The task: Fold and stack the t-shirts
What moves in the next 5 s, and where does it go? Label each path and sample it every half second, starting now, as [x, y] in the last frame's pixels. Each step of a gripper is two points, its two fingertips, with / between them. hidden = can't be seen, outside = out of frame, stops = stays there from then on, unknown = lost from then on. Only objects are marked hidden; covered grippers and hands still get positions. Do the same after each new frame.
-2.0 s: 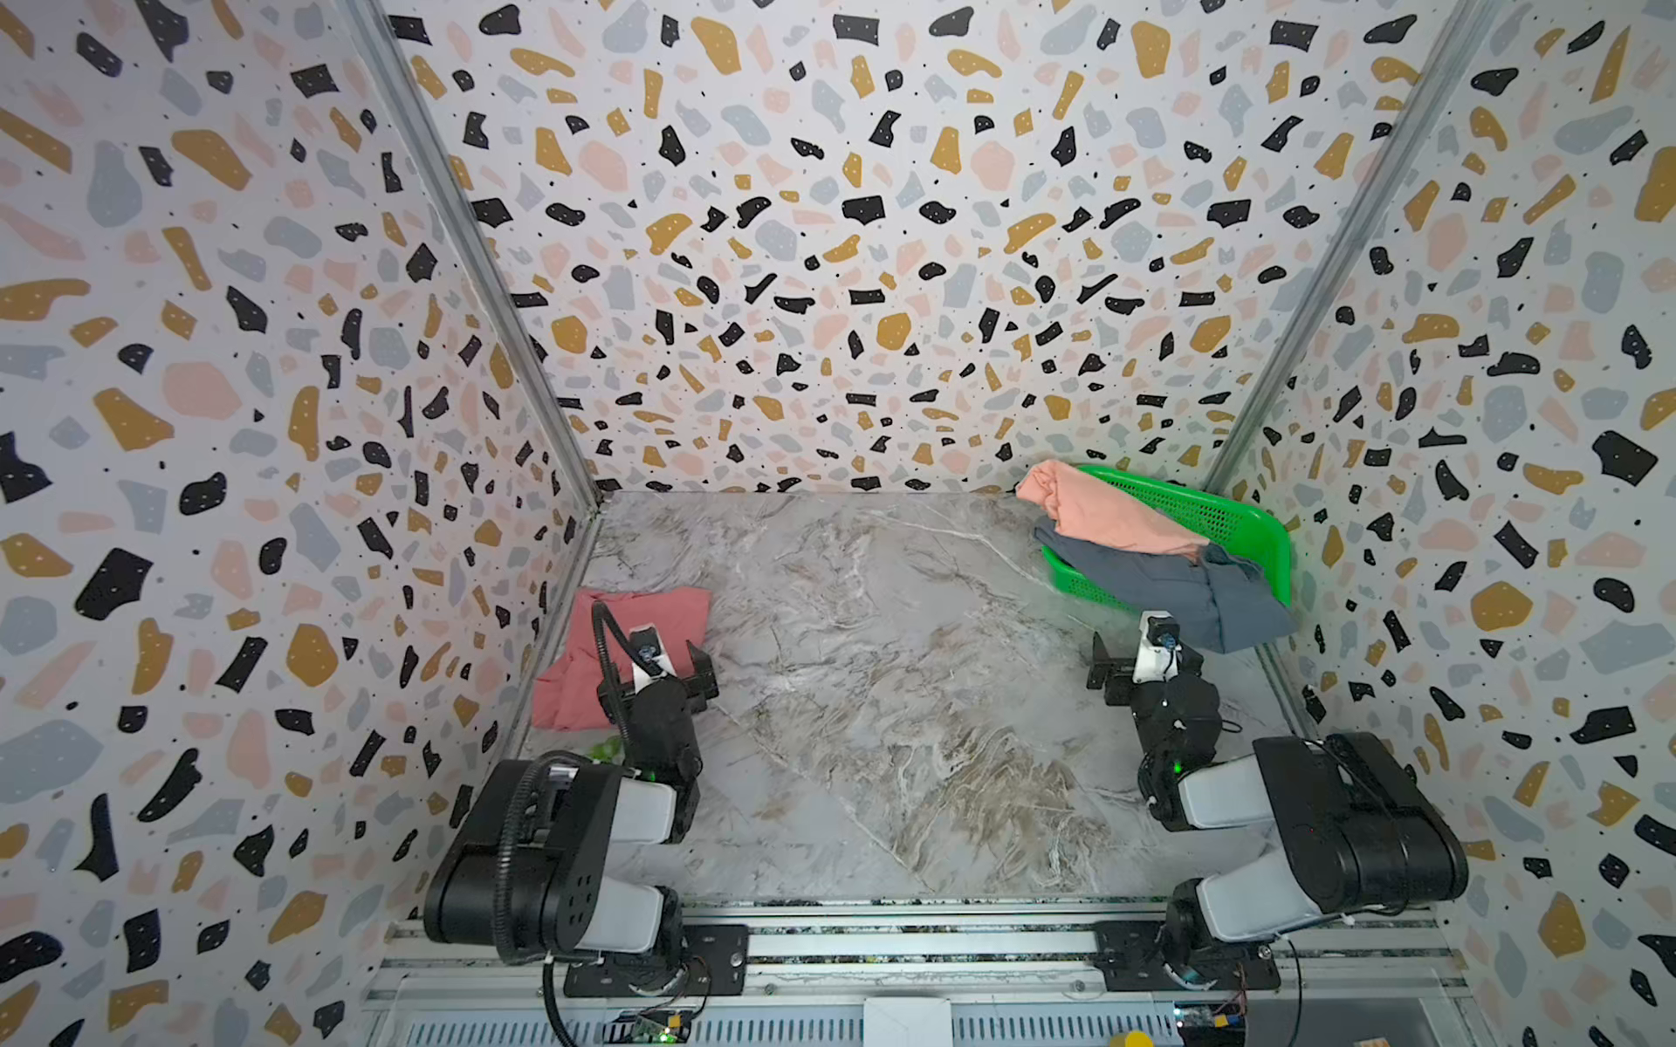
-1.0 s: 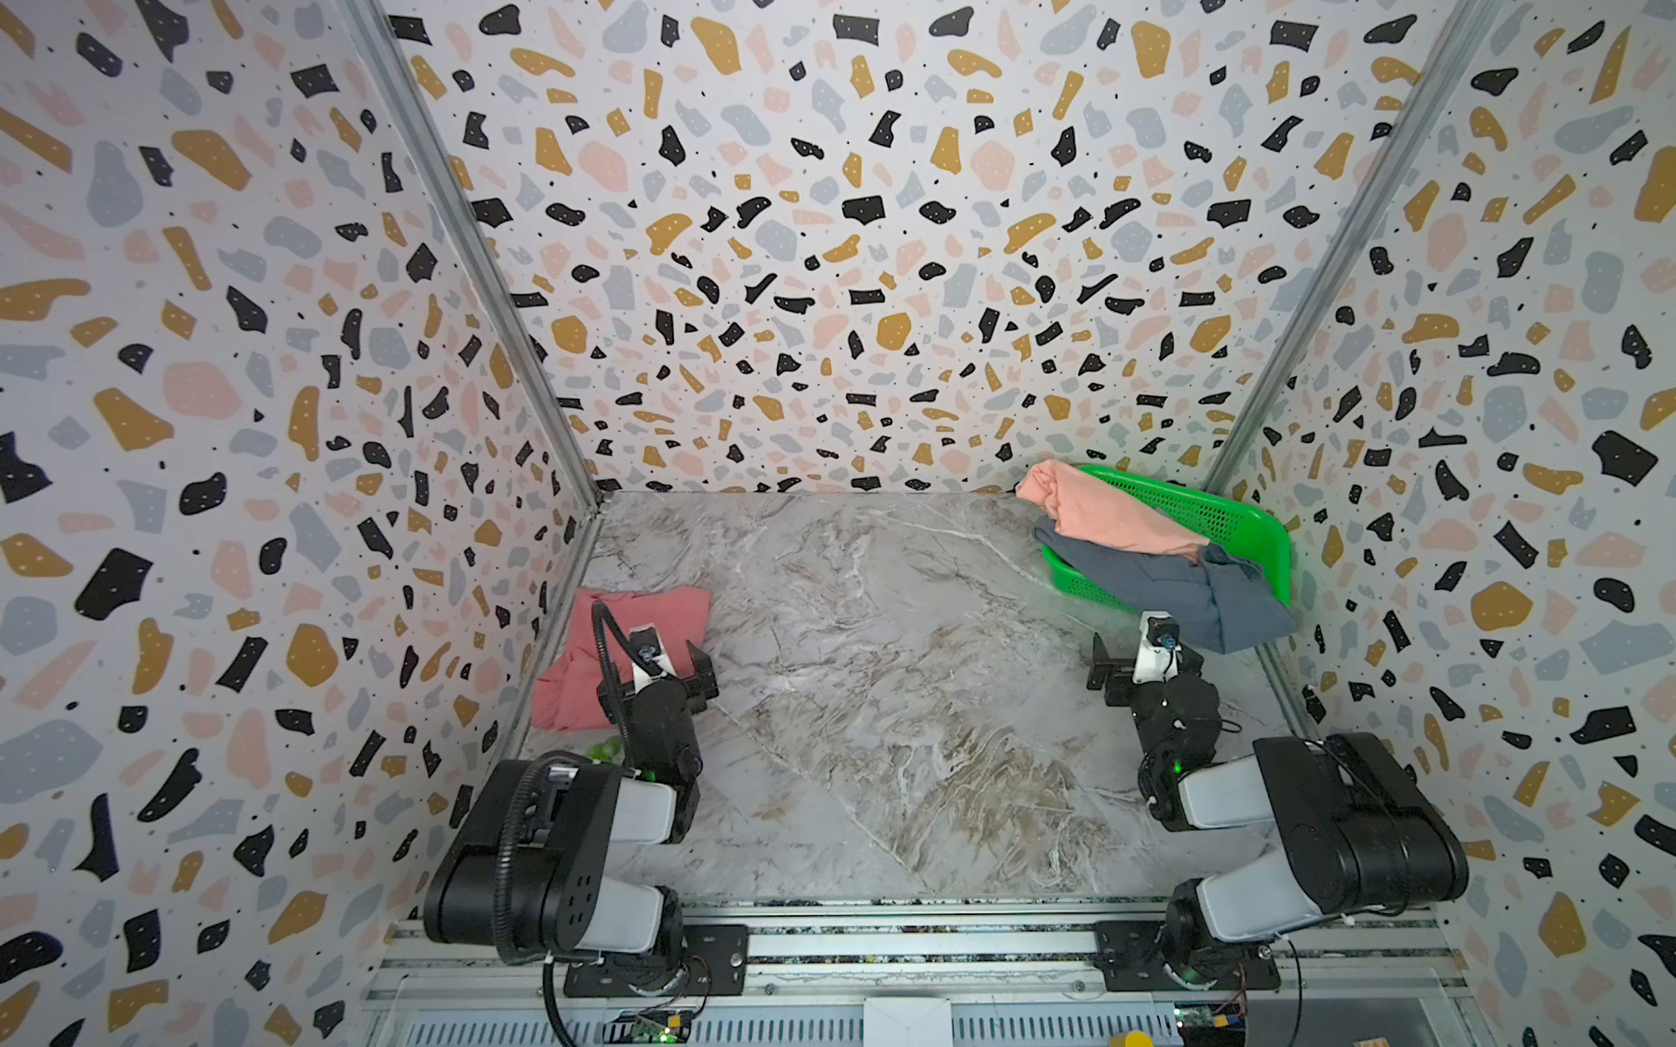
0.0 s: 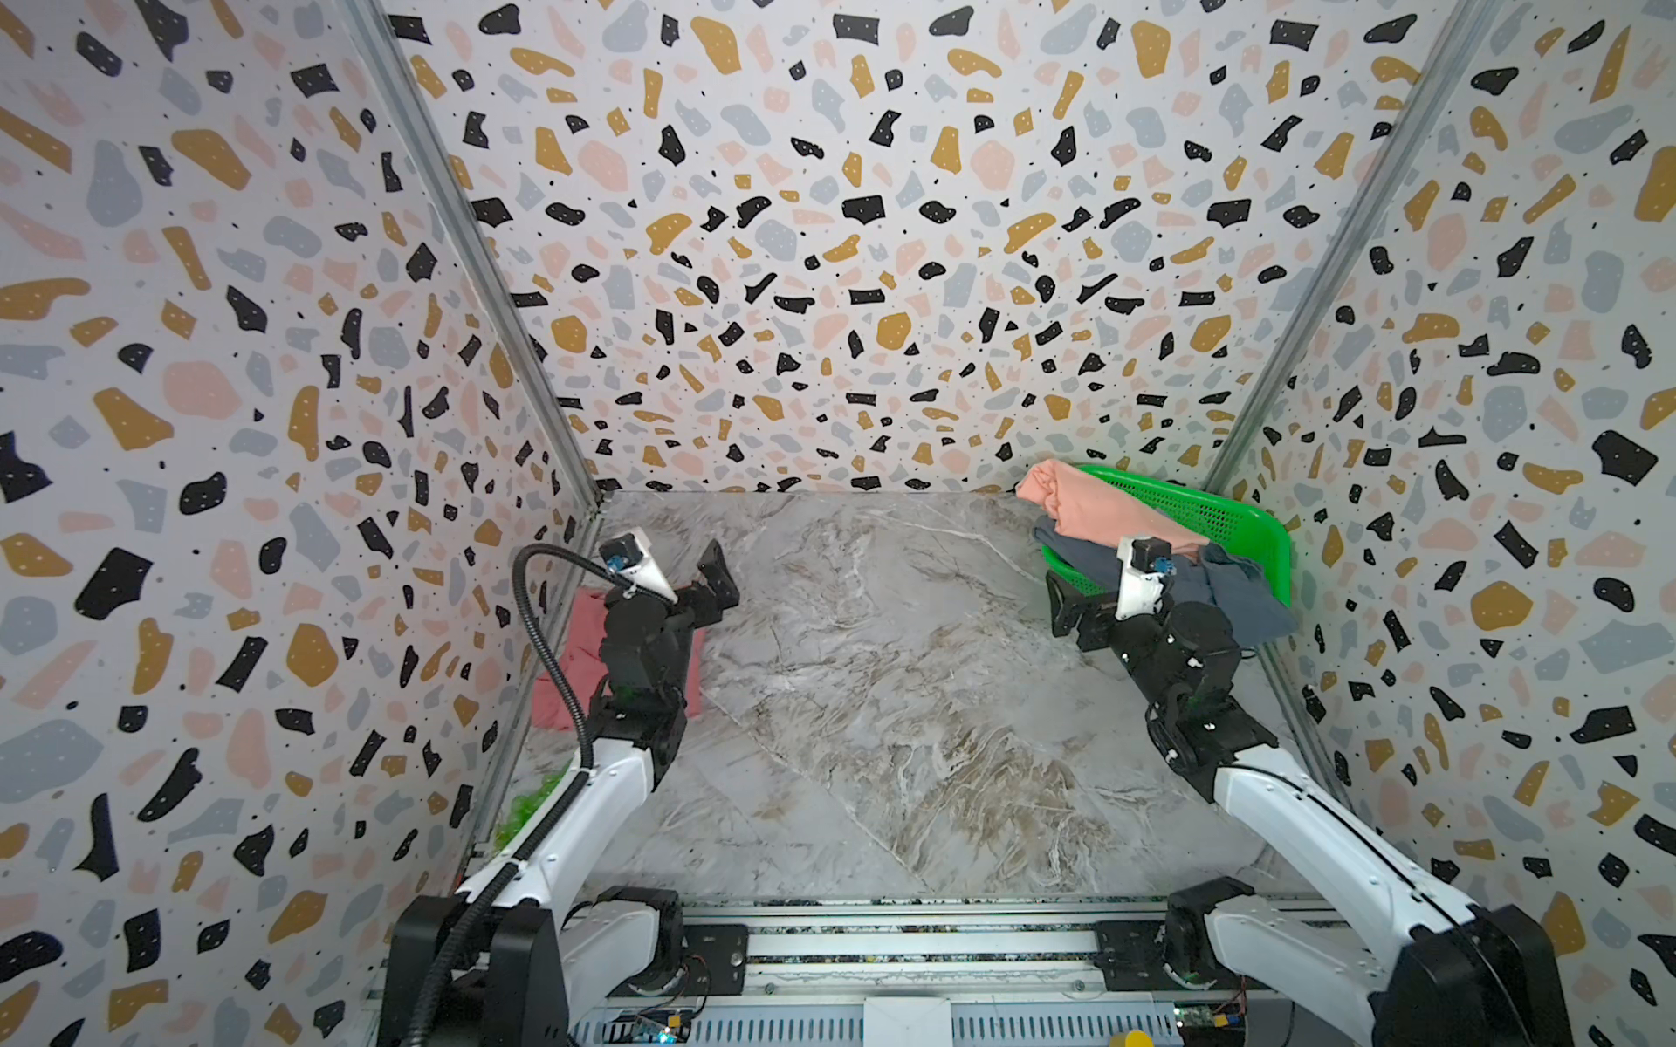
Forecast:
peach printed t-shirt: [1105, 510] [1105, 510] [1105, 510] [1098, 503] [1021, 452] [932, 437] [958, 548] [985, 658] [990, 681] [984, 671] [970, 652]
robot's left gripper: [649, 565]/[713, 544] [774, 505]/[824, 484] [795, 497]/[855, 487] [782, 501]/[847, 493] [778, 492]/[843, 484] [768, 475]/[835, 467] [766, 546]/[831, 540] [882, 603]/[931, 616] [929, 636]/[954, 647] [936, 639]/[937, 639] [833, 493]/[834, 493]
robot's right gripper: [1053, 572]/[1115, 563] [990, 533]/[1038, 529] [1053, 492]/[1108, 502] [1059, 472]/[1070, 473] [1057, 367]/[1058, 367] [1021, 339]/[1021, 339] [993, 555]/[1026, 561] [1011, 642]/[1046, 646] [1016, 666]/[1053, 670] [1030, 682]/[1032, 682] [1060, 626]/[1060, 626]

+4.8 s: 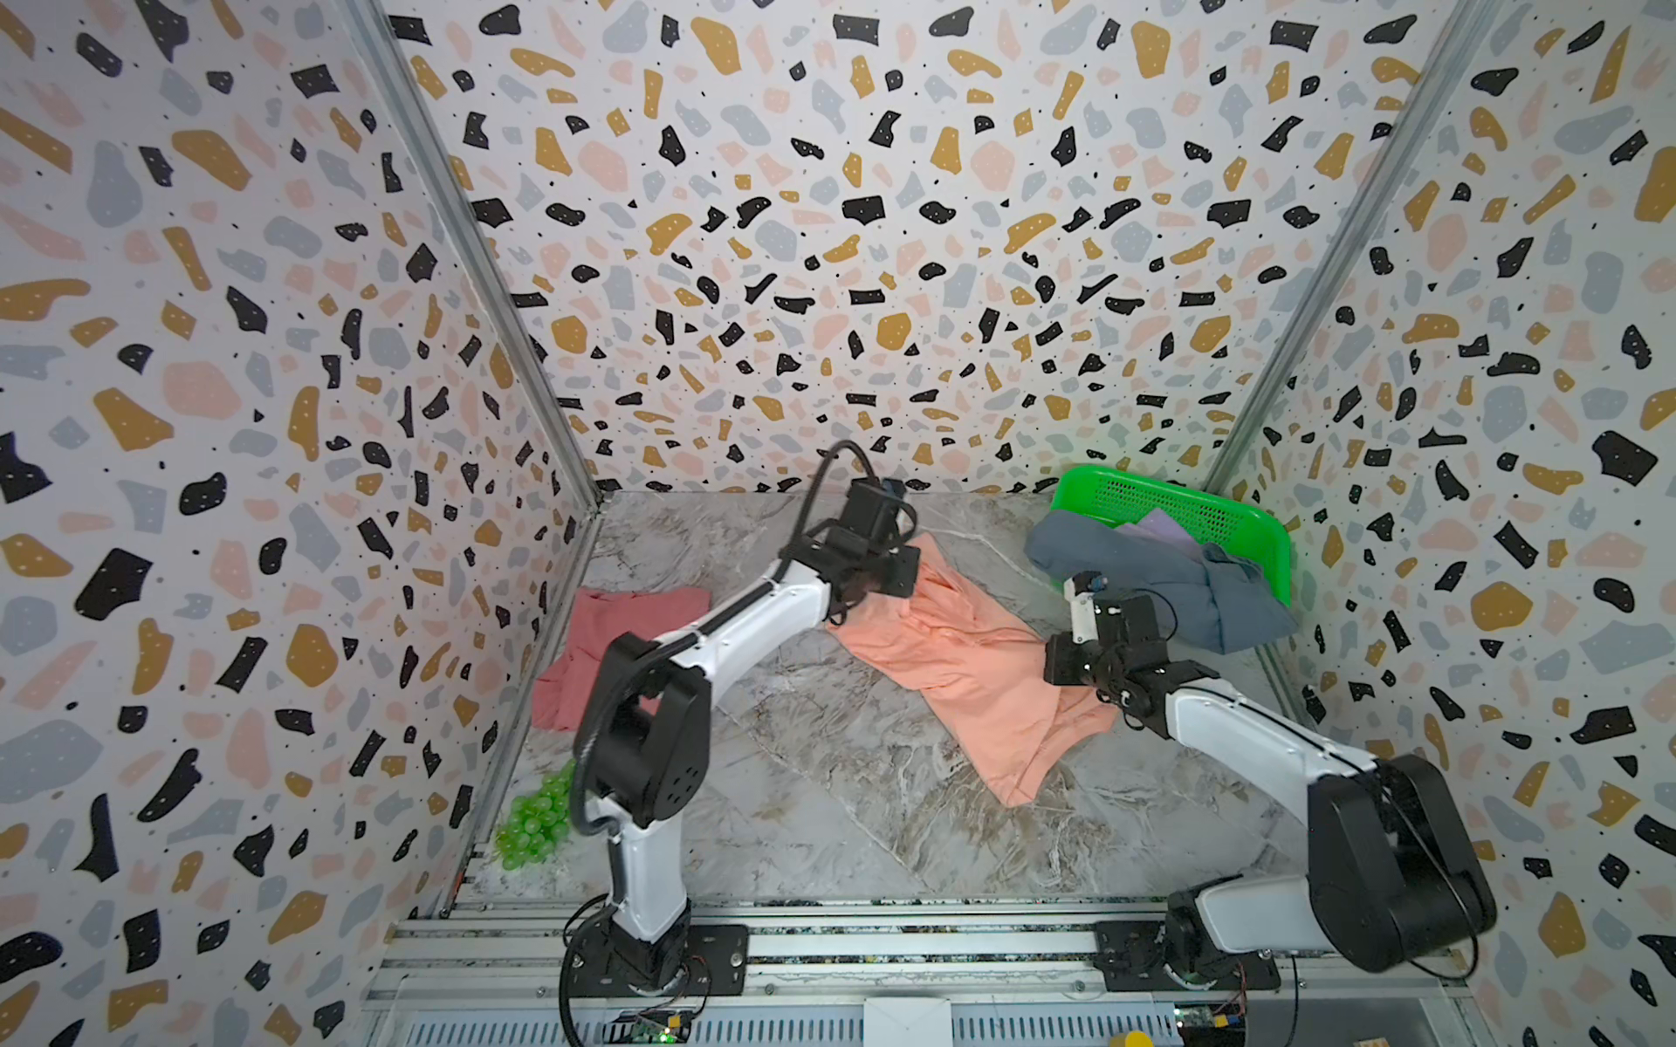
peach printed t-shirt: [979, 665] [952, 628] [964, 640] [971, 650] [967, 648] [951, 640] [922, 623] [887, 630] stops
robot's left gripper: [897, 559]/[898, 559] [855, 474]/[856, 474] [784, 503]/[824, 497] [887, 662]/[928, 673] [865, 705]/[899, 713] [882, 711]/[883, 711] [794, 591]/[794, 591] [741, 470]/[779, 470] [749, 649]/[793, 648] [747, 721]/[791, 718] [790, 692]/[790, 692]
robot's right gripper: [1049, 646]/[1049, 646] [974, 610]/[974, 610] [962, 582]/[1002, 564] [957, 619]/[991, 612] [931, 637]/[965, 628] [941, 615]/[941, 615] [1010, 545]/[1010, 545] [1013, 680]/[1053, 679] [933, 590]/[965, 585] [906, 604]/[938, 596] [956, 591]/[956, 591]

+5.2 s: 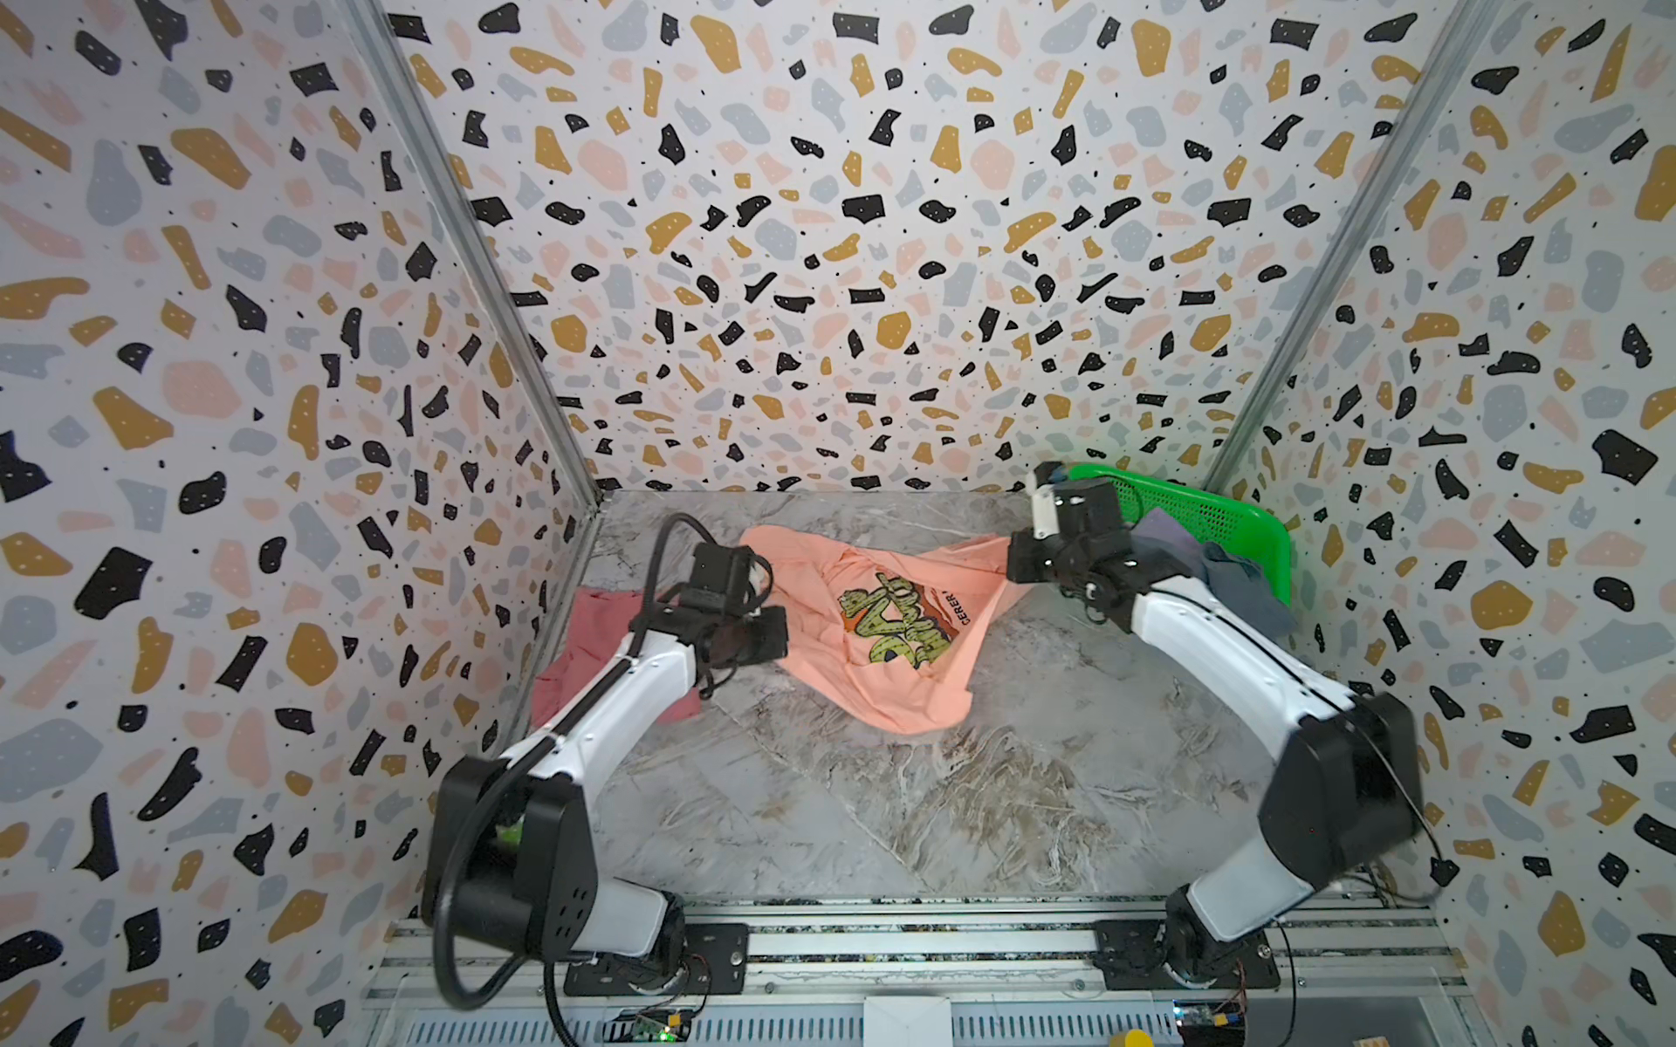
peach printed t-shirt: [885, 623] [872, 576] [848, 414] [898, 581] [909, 612] stops
robot's left gripper: [773, 636]/[773, 636] [739, 431]/[739, 431] [677, 326]/[677, 325] [670, 627]/[713, 604] [798, 646]/[842, 647] [894, 634]/[926, 636] [888, 655]/[908, 655] [896, 655]/[896, 655] [875, 638]/[875, 638] [828, 663]/[828, 663] [815, 665]/[815, 665]
robot's right gripper: [1009, 545]/[1009, 545] [1016, 419]/[1016, 419] [1037, 344]/[1037, 344] [1009, 646]/[1050, 648] [987, 618]/[1026, 620] [997, 628]/[1035, 627] [1011, 648]/[1048, 647] [1010, 649]/[1047, 648] [1011, 647]/[1049, 646] [1014, 671]/[1045, 669] [1032, 659]/[1053, 659]

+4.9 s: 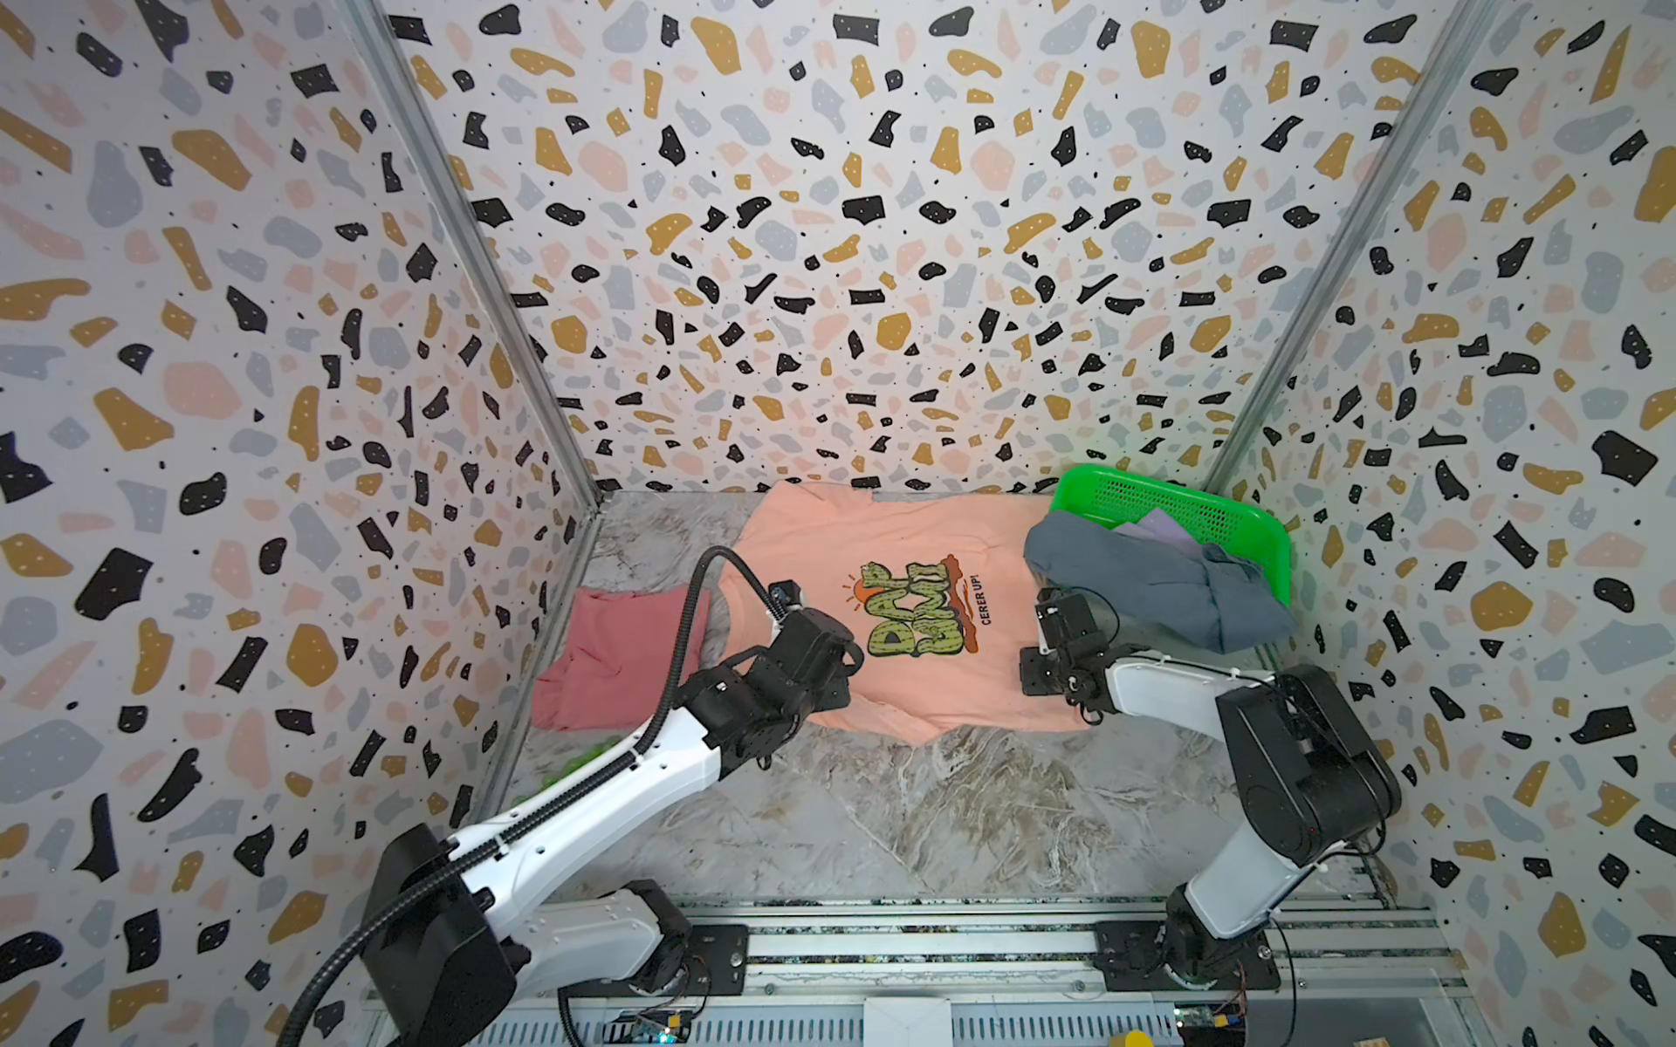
green plastic basket: [1168, 542] [1168, 542] [1175, 548] [1196, 564] [1210, 599] [1219, 625] [1228, 623] [1237, 623] stops
gray t-shirt: [1165, 581] [1165, 581] [1164, 580] [1156, 586] [1160, 619] [1173, 646] [1182, 638] [1176, 614] [1178, 620] stops
lilac garment: [1160, 531] [1160, 531] [1165, 534] hidden hidden hidden hidden [1241, 623] [1241, 623] [1241, 623] hidden
robot's left gripper: [818, 664]/[818, 664] [804, 667]/[804, 667] [794, 662]/[794, 662] [787, 657]/[787, 657] [792, 638]/[792, 638] [791, 632]/[791, 632] [795, 637]/[795, 637] [800, 651]/[800, 651] [788, 667]/[788, 667] [785, 668]/[785, 668] [737, 581]/[738, 581]
robot's right gripper: [1026, 667]/[1052, 666] [1041, 652]/[1060, 653] [1059, 561]/[1106, 548] [1067, 572]/[1100, 559] [1087, 566]/[1099, 568] [1108, 566]/[1119, 563] [1038, 540]/[1087, 533] [1015, 681]/[1048, 681] [1026, 663]/[1047, 663] [1054, 653]/[1054, 653] [1130, 502]/[1131, 502]

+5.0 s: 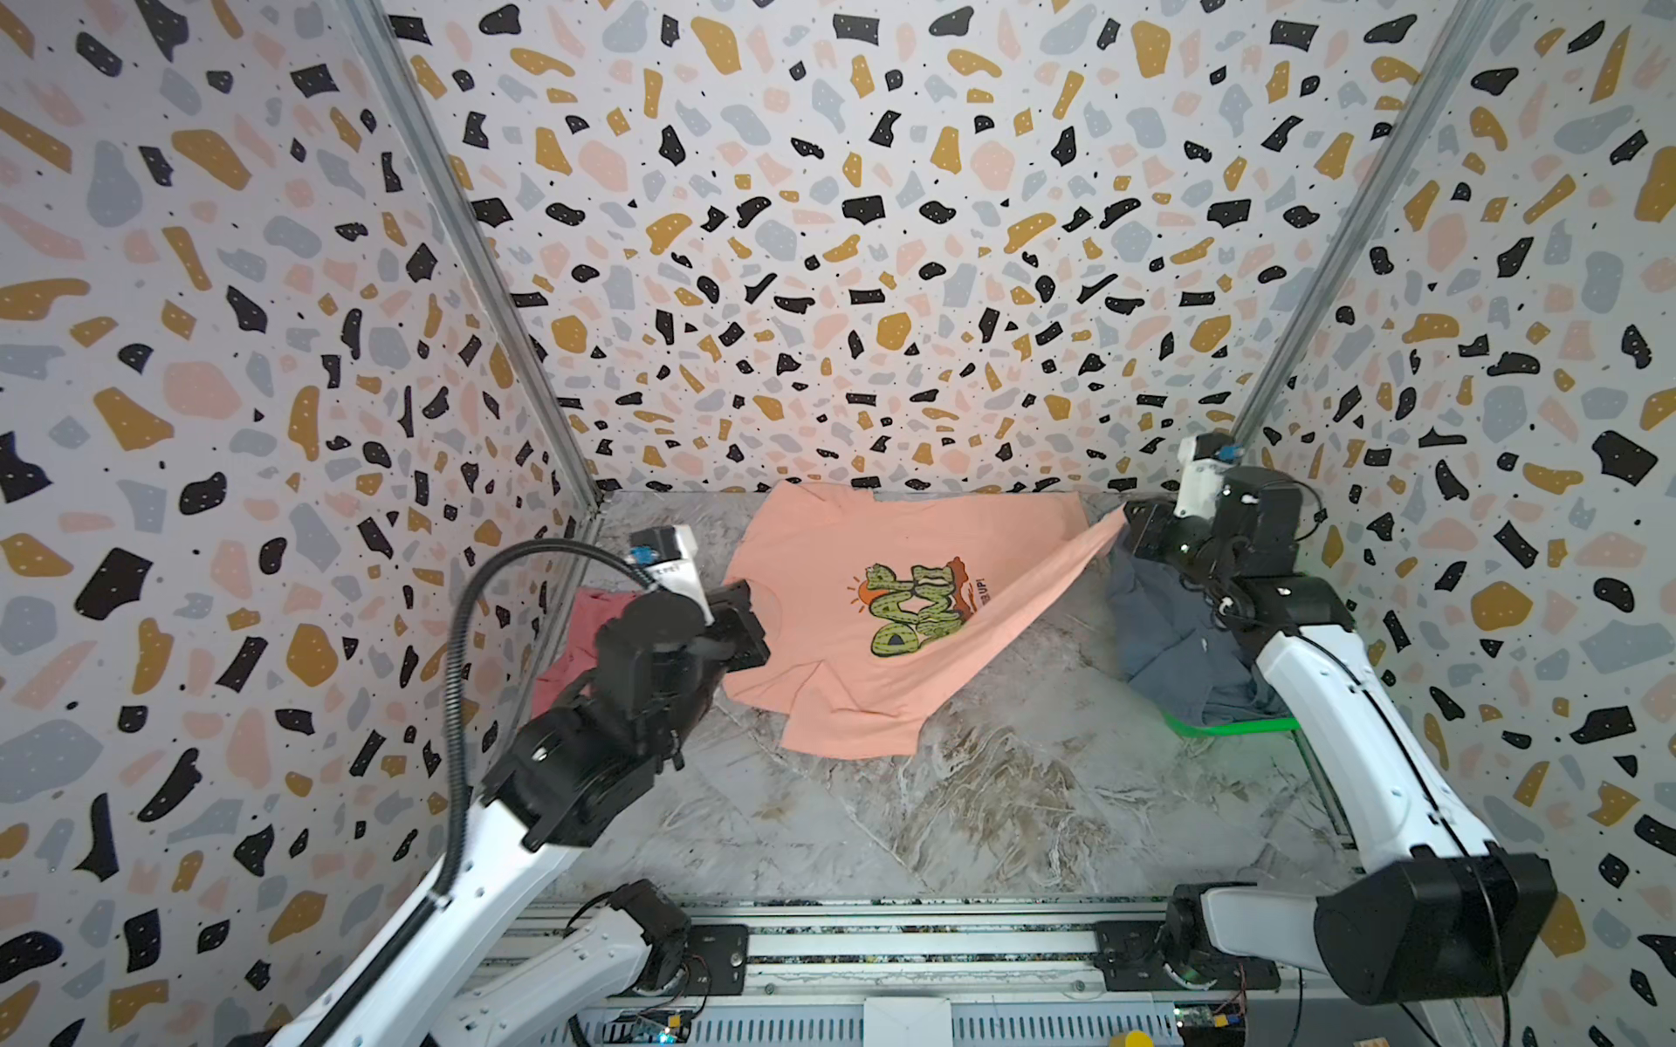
peach printed t-shirt: [890, 605] [943, 599] [932, 607] [932, 607] [932, 607] [932, 599] [877, 563] [898, 610] [906, 424] [902, 510] [898, 595]
robot's left gripper: [738, 581]/[738, 581] [808, 622]/[835, 618] [895, 726]/[936, 728] [916, 743]/[960, 737] [949, 723]/[954, 722] [870, 643]/[870, 643] [618, 491]/[618, 491] [718, 401]/[718, 401] [625, 260]/[625, 260] [651, 520]/[651, 520] [636, 630]/[675, 612]
robot's right gripper: [1130, 502]/[1131, 502] [1140, 489]/[1141, 489] [1121, 560]/[1122, 560] [1126, 574]/[1127, 574] [1118, 576]/[1120, 576] [1135, 566]/[1135, 566] [1197, 450]/[1198, 450] [1113, 421]/[1114, 421] [1189, 274]/[1190, 274] [1128, 562]/[1129, 563] [1110, 594]/[1137, 602]

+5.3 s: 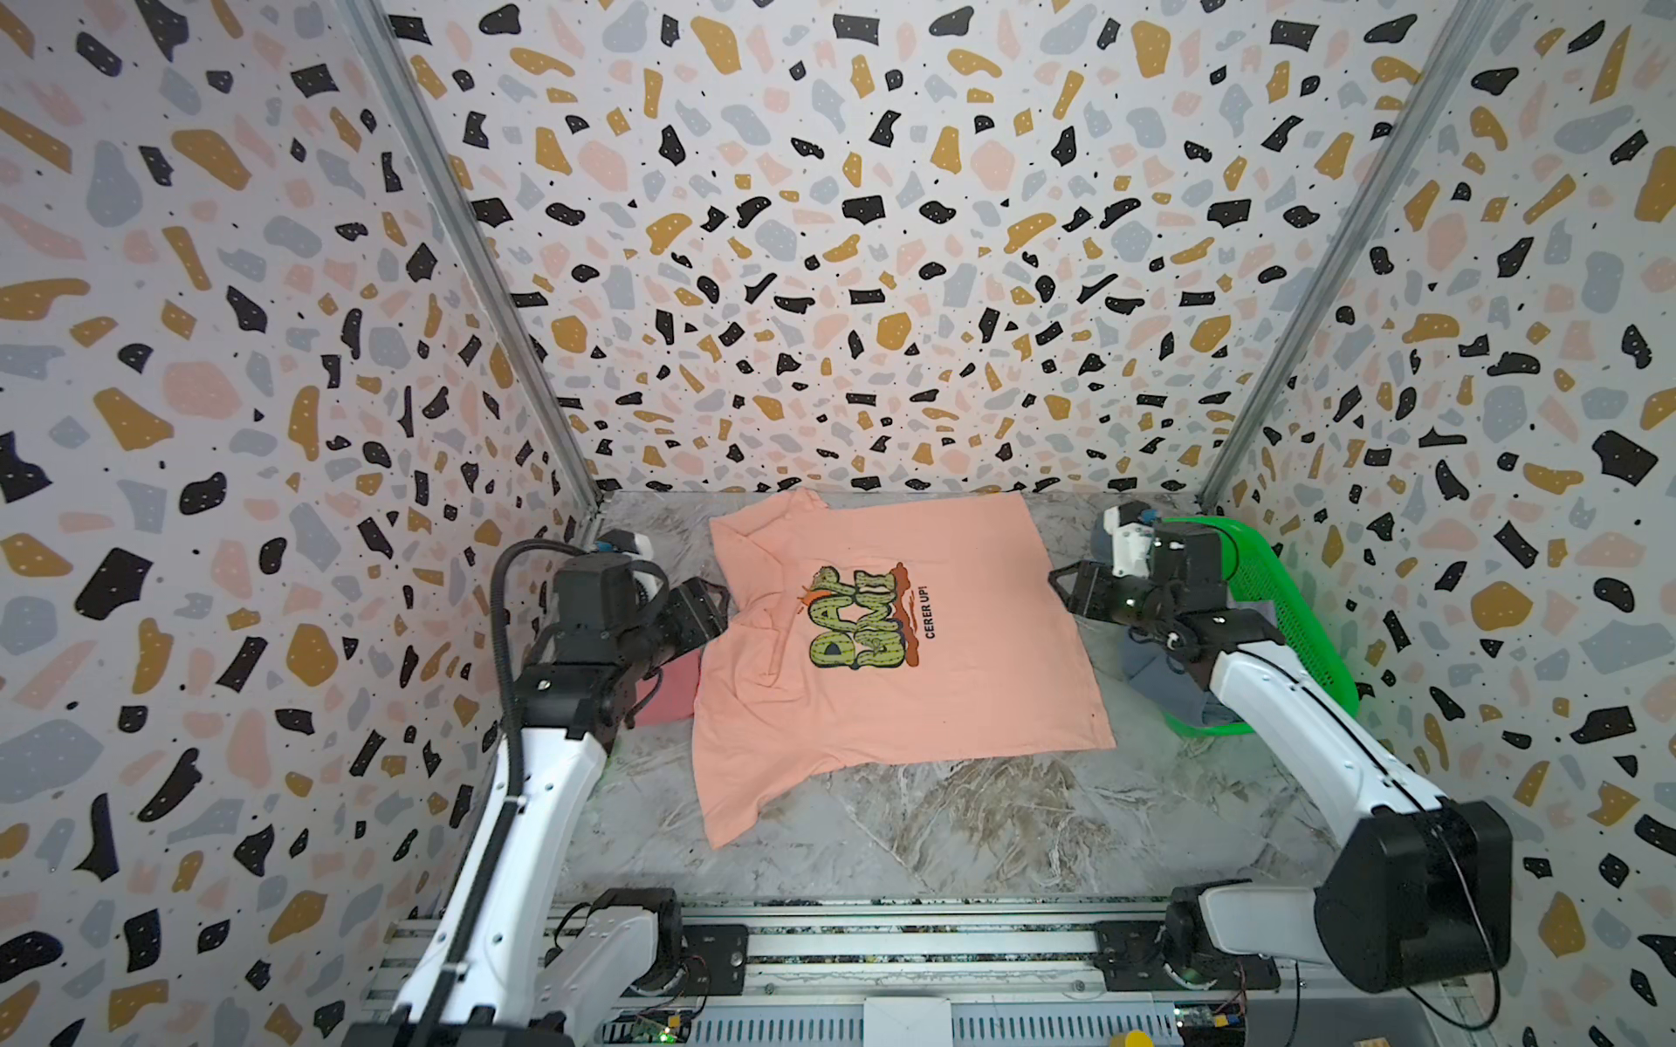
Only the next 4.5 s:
peach printed t-shirt: [896, 647] [896, 647] [896, 647] [897, 647] [901, 648] [904, 649] [907, 632] [911, 616] stops
robot's left gripper: [685, 615]/[725, 593] [747, 579]/[784, 572] [764, 589]/[786, 590] [743, 584]/[744, 584] [666, 578]/[696, 566] [782, 530]/[809, 520] [777, 561]/[803, 549] [789, 526]/[814, 514] [775, 548]/[808, 536] [790, 631]/[822, 620]
robot's right gripper: [1047, 577]/[1071, 583] [976, 593]/[997, 596] [970, 597]/[990, 601] [992, 597]/[1009, 603] [1007, 607]/[1027, 614] [994, 572]/[1014, 579] [993, 578]/[1014, 585] [997, 545]/[1018, 553] [1020, 568]/[1048, 573] [1009, 624]/[1035, 629]

